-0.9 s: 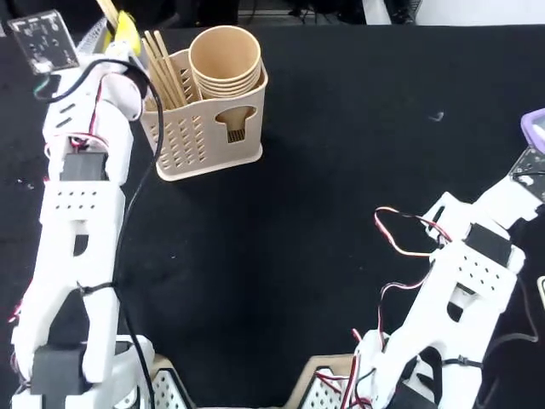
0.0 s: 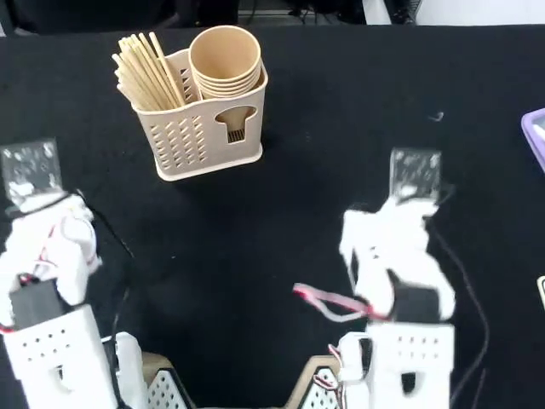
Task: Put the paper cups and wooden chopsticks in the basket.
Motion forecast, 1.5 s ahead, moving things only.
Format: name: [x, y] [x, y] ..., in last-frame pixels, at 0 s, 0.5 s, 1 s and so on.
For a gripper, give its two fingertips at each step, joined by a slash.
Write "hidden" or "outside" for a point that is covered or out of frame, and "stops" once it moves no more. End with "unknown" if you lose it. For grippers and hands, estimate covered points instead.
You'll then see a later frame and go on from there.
left gripper: [65, 230]/[53, 233] [124, 273]/[115, 273] [127, 278]/[118, 278] [129, 283]/[120, 283]
right gripper: [397, 226]/[356, 208] [368, 259]/[329, 233] [362, 267]/[332, 253] [357, 275]/[335, 272]

